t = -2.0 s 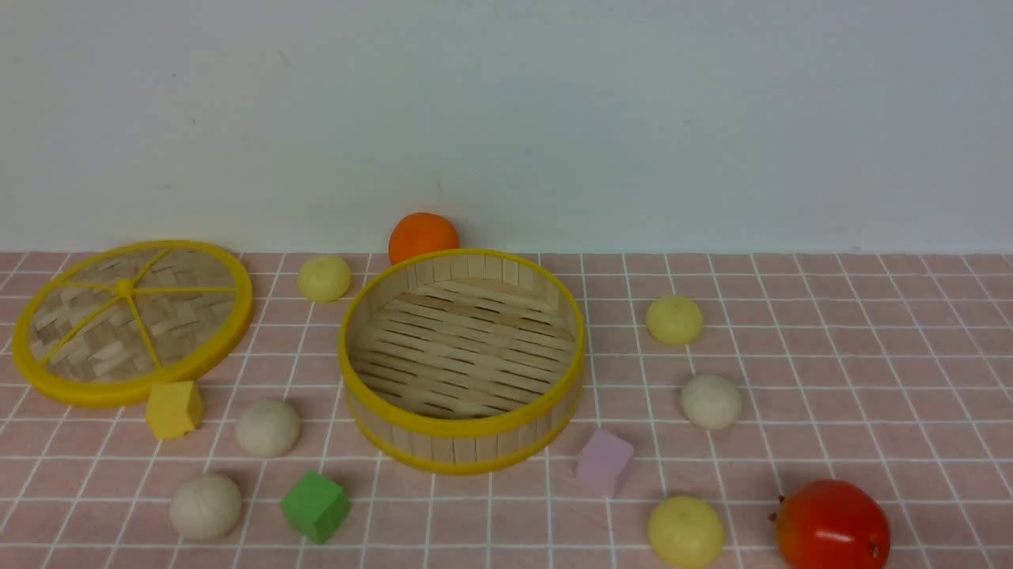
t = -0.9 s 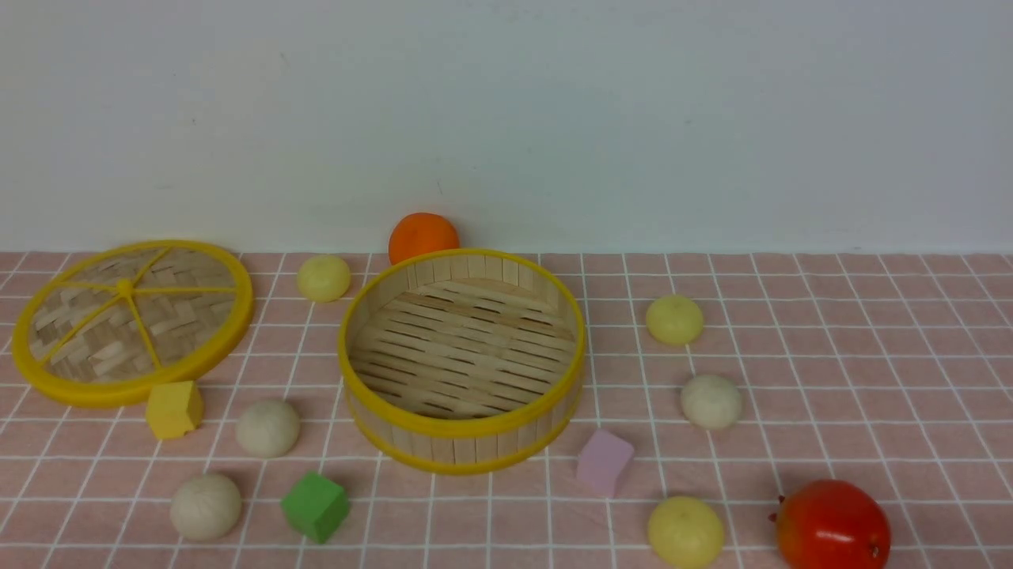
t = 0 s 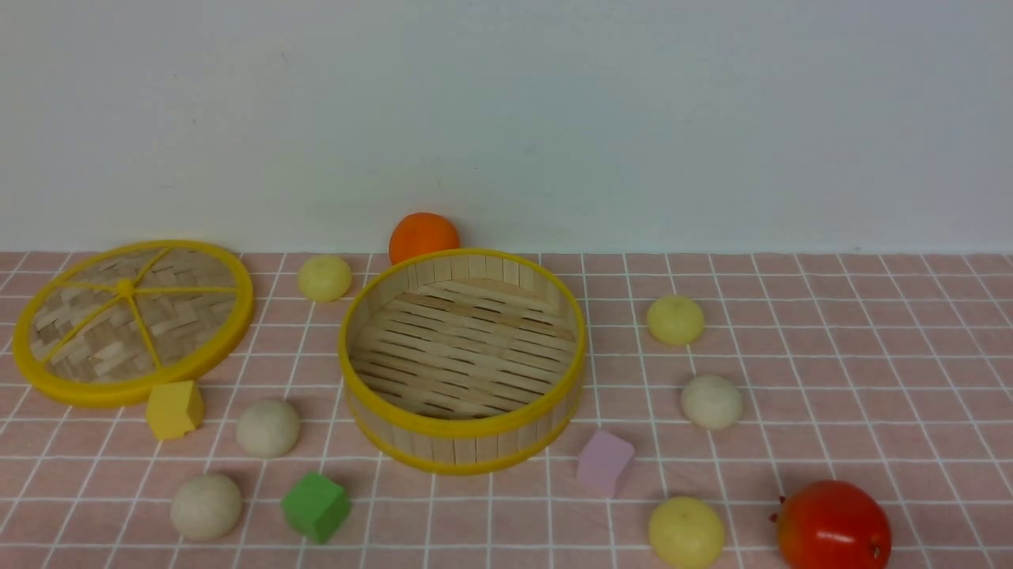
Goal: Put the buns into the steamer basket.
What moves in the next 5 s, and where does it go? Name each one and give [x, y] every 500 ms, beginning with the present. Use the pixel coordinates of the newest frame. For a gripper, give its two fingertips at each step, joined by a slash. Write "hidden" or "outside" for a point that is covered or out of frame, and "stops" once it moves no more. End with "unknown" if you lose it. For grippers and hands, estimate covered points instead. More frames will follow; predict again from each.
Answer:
white bun: [206, 506] [206, 506] [206, 506] [206, 506] [206, 506] [206, 508] [206, 509] [228, 434] [400, 337] [411, 364] [411, 364]
robot's left gripper: outside outside outside [124, 470]/[160, 452] [172, 486]/[206, 479] [181, 470]/[214, 462] [197, 489]/[223, 483] [209, 363]/[210, 363] [404, 314]/[406, 314] [368, 313]/[403, 306] [234, 373]/[269, 365]

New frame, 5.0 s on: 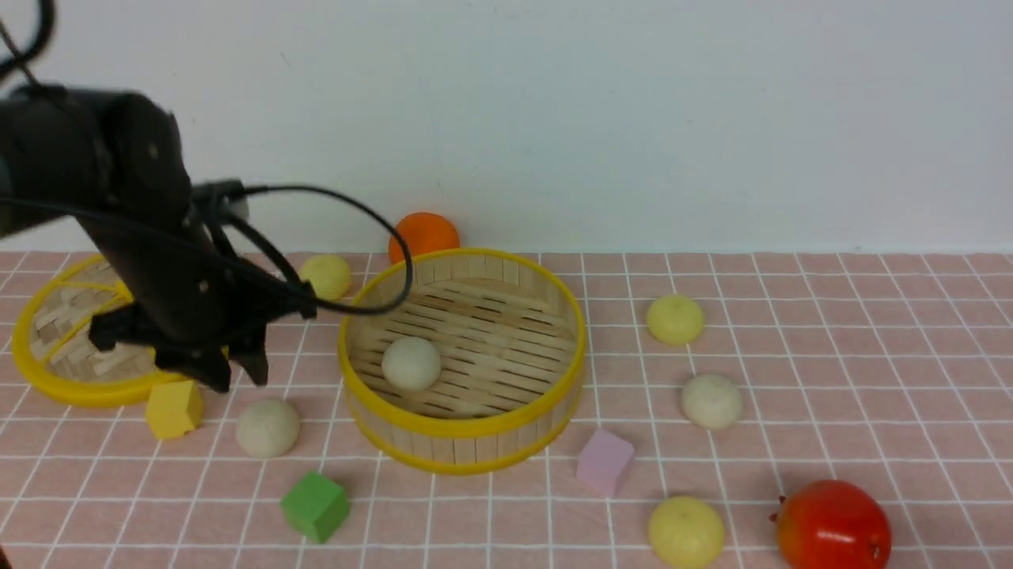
white bun: [268, 428] [268, 431] [323, 369] [427, 301] [479, 373] [489, 387] stops
yellow bun: [323, 278] [323, 278] [323, 278] [323, 278] [323, 278] [323, 278] [323, 278] [318, 275] [311, 272] [346, 280] [409, 297]
robot's left gripper: [234, 373]/[269, 365] [254, 410]/[284, 404] [268, 387]/[270, 387] [468, 321]/[470, 320] [477, 366]/[501, 363] [317, 185]/[359, 179] [299, 247]/[326, 240] [310, 269]/[336, 262] [324, 266]/[325, 266] [375, 187]/[376, 187] [439, 282]/[445, 281]

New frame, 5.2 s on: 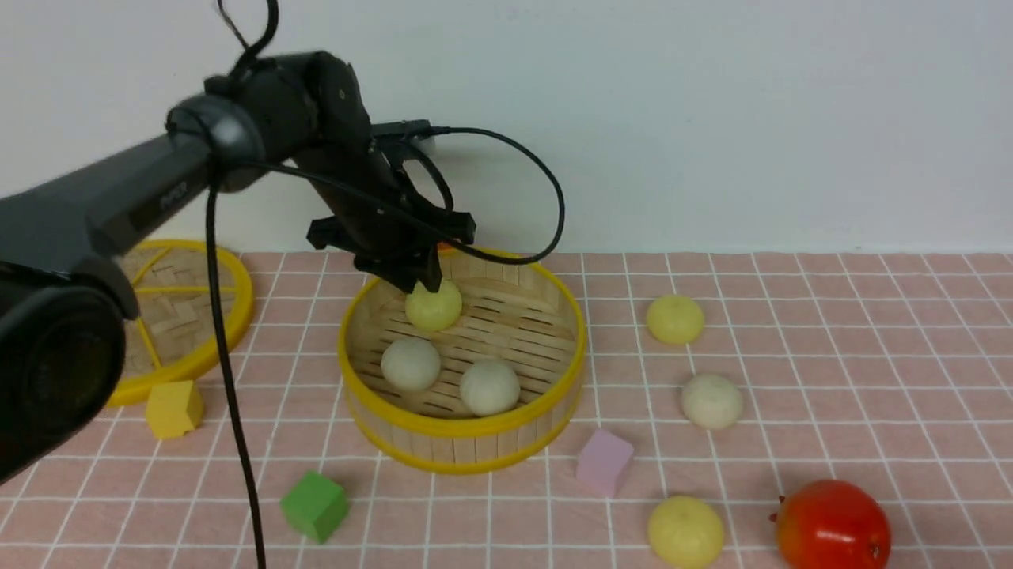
robot's left gripper: [423, 279]/[446, 276] [270, 70]/[324, 56] outside outside outside outside outside stops
robot's right gripper: outside outside outside outside outside outside outside outside outside outside [810, 325]/[838, 328]

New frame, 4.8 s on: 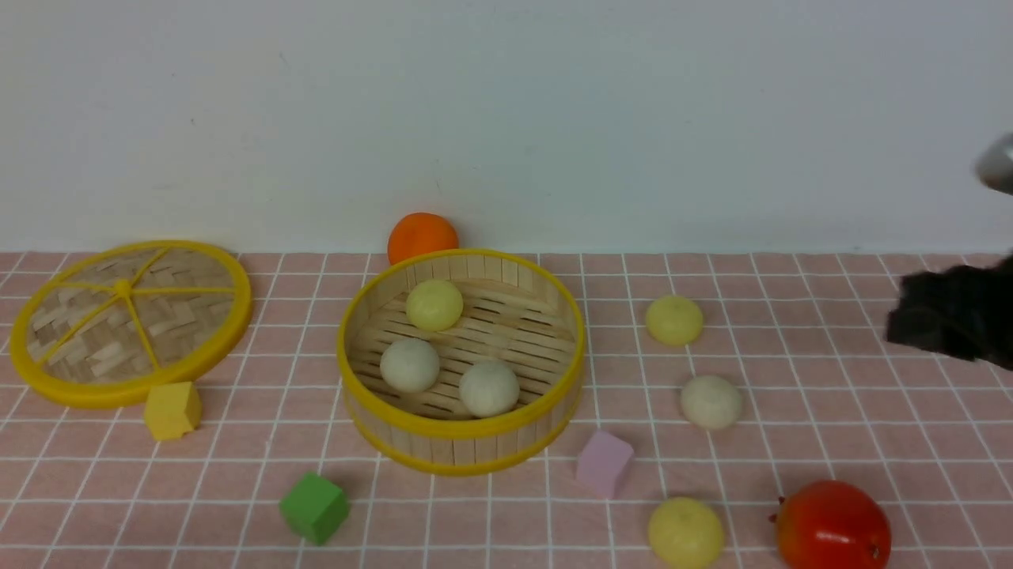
white bun: [711, 401] [711, 401] [711, 401] [712, 403] [620, 372] [527, 341] [530, 359] stops
yellow bun: [685, 533] [685, 533] [685, 533] [685, 533] [685, 533] [685, 533] [685, 533] [685, 533] [688, 534] [659, 398] [509, 309]
robot's right gripper: [888, 329]/[919, 334] [739, 341]/[773, 337] [697, 383]/[732, 380] [713, 398]/[718, 397] [611, 241]/[615, 241] [531, 332]/[536, 332] [549, 310]/[599, 303] [667, 503]/[708, 495] [667, 524]/[704, 515] [676, 464]/[678, 463] [487, 253]/[489, 253]

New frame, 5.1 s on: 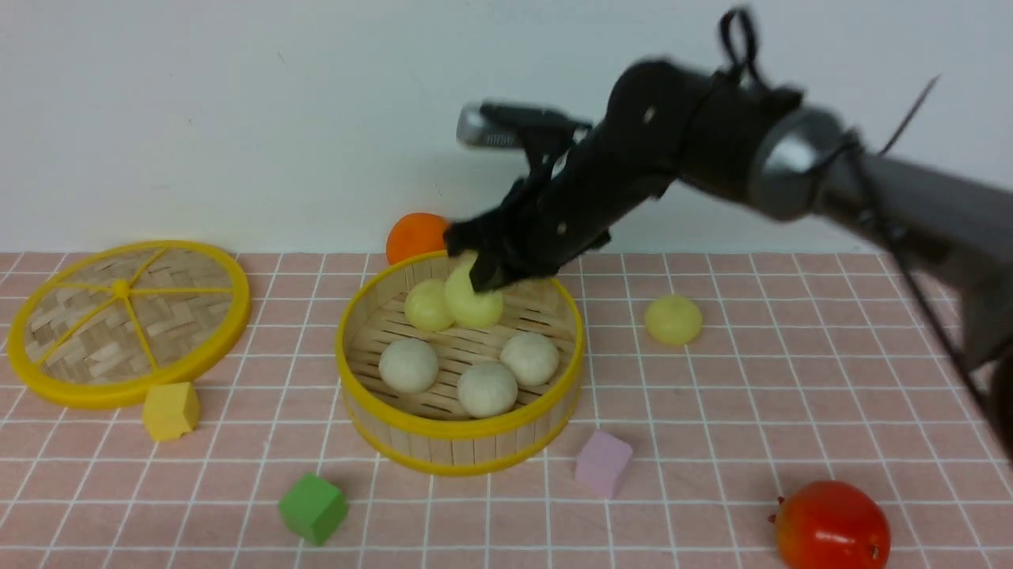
yellow bun: [473, 296] [474, 324] [472, 332] stops
yellow bun: [674, 319] [674, 319] [674, 319] [674, 319] [672, 321] [654, 304] [558, 246] [515, 289] [526, 299] [530, 305] [532, 308]
robot's right gripper: [478, 280]/[480, 280] [466, 308]/[481, 306] [575, 227]/[616, 224] [678, 296]/[707, 299] [666, 303]/[693, 306] [671, 313]/[680, 314] [536, 220]/[538, 220] [523, 271]/[525, 271] [528, 255]/[563, 251] [681, 134]/[690, 134] [901, 400]/[901, 400]

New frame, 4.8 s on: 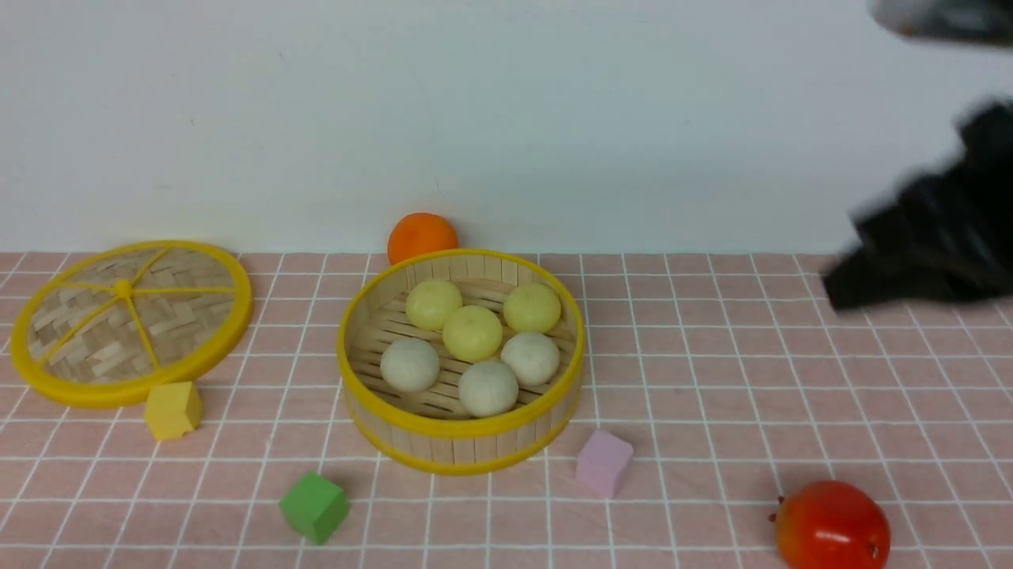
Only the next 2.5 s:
robot's right gripper: [836, 295]/[836, 295] [984, 418]/[984, 418] outside outside stops

